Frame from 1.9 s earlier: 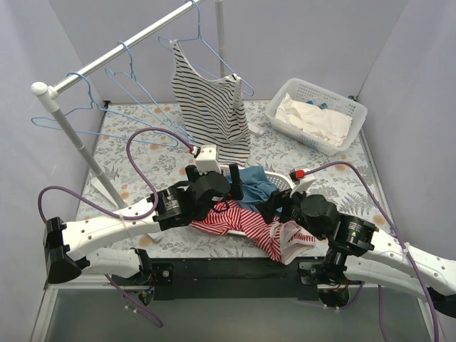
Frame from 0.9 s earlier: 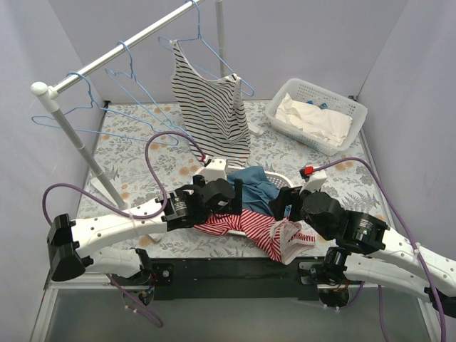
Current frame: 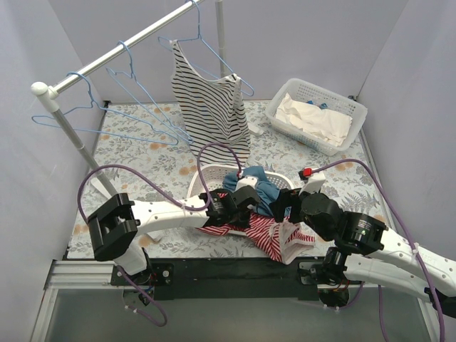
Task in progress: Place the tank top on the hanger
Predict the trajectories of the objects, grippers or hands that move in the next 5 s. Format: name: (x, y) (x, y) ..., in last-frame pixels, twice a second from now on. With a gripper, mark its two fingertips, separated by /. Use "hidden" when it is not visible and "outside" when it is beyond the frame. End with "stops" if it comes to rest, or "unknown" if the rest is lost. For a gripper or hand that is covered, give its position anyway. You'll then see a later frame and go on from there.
red and white striped tank top: (254, 229) (237, 200) (234, 143) (229, 154) (227, 149) (228, 152) (223, 163) (221, 185) (211, 192) (206, 194) (204, 195)
white oval perforated basket: (241, 202) (240, 203) (239, 204) (246, 204) (281, 196) (314, 188) (324, 187) stops
teal garment: (255, 191) (253, 195) (250, 198) (257, 200) (288, 190) (323, 186) (332, 186) stops
blue wire hanger: (145, 97) (145, 96) (145, 97) (144, 96) (145, 97) (144, 96) (144, 97) (143, 97) (138, 94) (134, 93) (134, 94)
robot's left gripper: (247, 220)/(248, 221) (247, 169)/(249, 169) (234, 117)/(236, 118) (232, 106)/(234, 106) (231, 106)/(233, 106) (231, 109)/(233, 110) (227, 120)/(229, 120) (225, 152)/(227, 152) (212, 156)/(213, 155) (205, 155)/(207, 155) (205, 158)/(207, 158)
robot's right gripper: (270, 204)/(291, 199) (271, 198)/(292, 192) (255, 203)/(275, 195) (258, 202)/(279, 203) (295, 185)/(315, 197) (339, 178)/(356, 196) (347, 170)/(364, 188) (287, 161)/(307, 167) (263, 200)/(279, 199) (233, 229)/(246, 221) (213, 228)/(219, 225)

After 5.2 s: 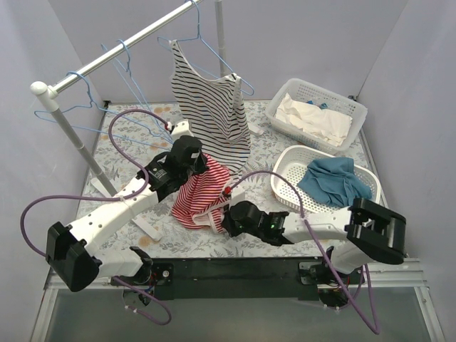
red and white striped tank top: (204, 195) (213, 199) (216, 204) (216, 203) (216, 203) (217, 202) (224, 193) (236, 166) (229, 182) (219, 207) (216, 207)
blue wire hanger: (134, 94) (139, 99) (139, 99) (138, 99) (139, 99) (146, 98) (142, 98) (139, 98) (140, 98) stops
robot's left gripper: (202, 160)/(205, 160) (186, 176)/(203, 172) (225, 194)/(240, 198) (251, 198)/(264, 204) (247, 205)/(253, 207) (243, 190)/(244, 190) (212, 157)/(214, 157) (195, 125)/(197, 124) (202, 175)/(206, 175) (214, 189)/(230, 193) (211, 133)/(225, 138)
robot's right gripper: (222, 222)/(222, 222) (260, 222)/(260, 222) (262, 234)/(262, 234) (264, 236)/(264, 236) (265, 235)/(265, 235) (265, 228)/(265, 228) (280, 162)/(280, 162) (283, 92)/(283, 92) (266, 171)/(266, 171) (262, 187)/(262, 187) (261, 189)/(261, 189)

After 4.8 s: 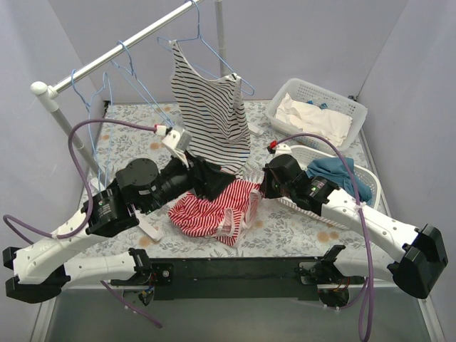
blue wire hanger: (144, 98) (143, 98) (142, 98) (139, 98) (137, 100) (145, 98) (144, 94) (154, 90) (158, 90) (177, 109) (208, 149)
robot's left gripper: (221, 166)/(235, 174) (162, 104)/(182, 99) (141, 103)/(171, 94) (146, 101)/(171, 94) (148, 101)/(168, 94) (122, 86)/(142, 76) (149, 99)/(166, 94) (157, 97)/(159, 96) (160, 92)/(163, 92) (166, 102)/(168, 101) (193, 140)/(195, 140)
robot's right gripper: (261, 187)/(261, 187) (261, 189)/(261, 189) (257, 193)/(257, 193) (254, 195)/(254, 195) (255, 197)/(255, 197) (255, 198)/(255, 198) (255, 200)/(255, 200) (256, 200)/(256, 200) (256, 201)/(256, 201) (256, 201)/(256, 201) (261, 197)/(261, 197)

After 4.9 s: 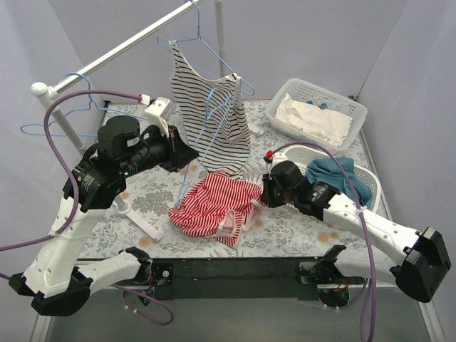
red and white striped tank top: (217, 207) (217, 207) (215, 207) (216, 207) (217, 207) (221, 207) (224, 207) (222, 206) (222, 203) (223, 196) (227, 201)
blue wire hanger: (206, 143) (219, 181) (215, 195) (208, 200) (202, 198) (202, 211) (209, 217) (215, 213) (221, 210) (227, 208) (233, 206)
robot's left gripper: (197, 153)/(199, 153) (213, 187)/(214, 188) (210, 205)/(211, 206) (200, 204)/(202, 205) (194, 204)/(195, 205) (195, 219)/(196, 219) (201, 225)/(202, 226) (211, 219)/(213, 220) (215, 217)/(216, 218) (219, 219)/(220, 220) (226, 219)/(226, 220)
robot's right gripper: (262, 197)/(263, 197) (262, 209)/(272, 205) (266, 221)/(276, 214) (254, 216)/(265, 206) (260, 204)/(260, 204) (251, 183)/(251, 183) (244, 174)/(244, 174) (241, 172)/(241, 172) (240, 158)/(240, 158) (239, 149)/(239, 149) (242, 150)/(256, 145)

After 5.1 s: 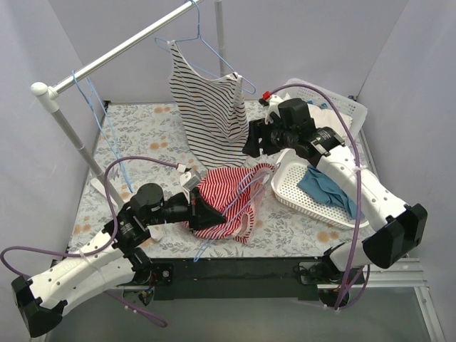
blue wire hanger: (234, 205) (241, 201) (246, 199) (250, 195) (254, 195) (272, 193) (269, 193) (264, 191) (264, 191) (260, 186) (252, 175)
robot's left gripper: (226, 219)/(227, 220) (235, 211)/(236, 212) (244, 205)/(245, 206) (249, 200)/(250, 201) (248, 199)/(250, 200) (234, 190)/(240, 191) (235, 214)/(242, 214) (244, 224)/(251, 223) (253, 214)/(260, 213) (250, 210)/(252, 210) (241, 210)/(241, 210)
robot's right gripper: (243, 150)/(258, 145) (279, 157)/(296, 156) (265, 169)/(277, 159) (254, 173)/(265, 162) (249, 168)/(251, 166) (261, 160)/(261, 160) (260, 154)/(260, 154) (264, 153)/(264, 153) (265, 153)/(265, 153) (266, 151)/(266, 151) (264, 134)/(264, 134)

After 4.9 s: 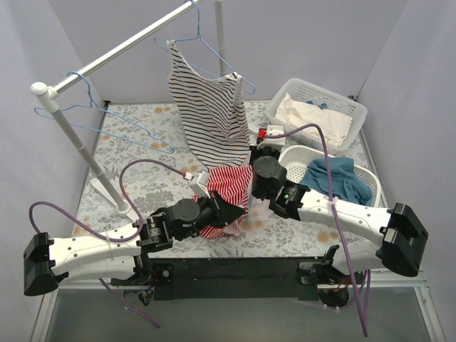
red and white striped tank top: (226, 199) (229, 193) (231, 189) (233, 186) (235, 183) (237, 179) (244, 174) (245, 174) (245, 176) (243, 184) (242, 185)
blue wire hanger: (252, 177) (253, 169) (254, 165) (256, 157) (258, 152) (260, 148) (261, 143) (260, 142) (259, 141) (260, 138) (261, 129)
robot's left gripper: (243, 210)/(245, 210) (234, 213)/(234, 213) (238, 205)/(238, 205) (245, 187)/(246, 186) (239, 171)/(244, 170) (240, 171)/(255, 171) (243, 166)/(257, 169) (240, 168)/(256, 174) (249, 166)/(252, 167) (236, 173)/(238, 174) (231, 172)/(233, 172)
robot's right gripper: (264, 138)/(264, 138) (272, 123)/(272, 123) (274, 119)/(274, 119) (275, 108)/(275, 108) (270, 109)/(270, 109) (276, 103)/(276, 103) (279, 98)/(279, 98) (279, 99)/(279, 99) (278, 100)/(278, 100) (260, 118)/(267, 117) (226, 160)/(246, 139)

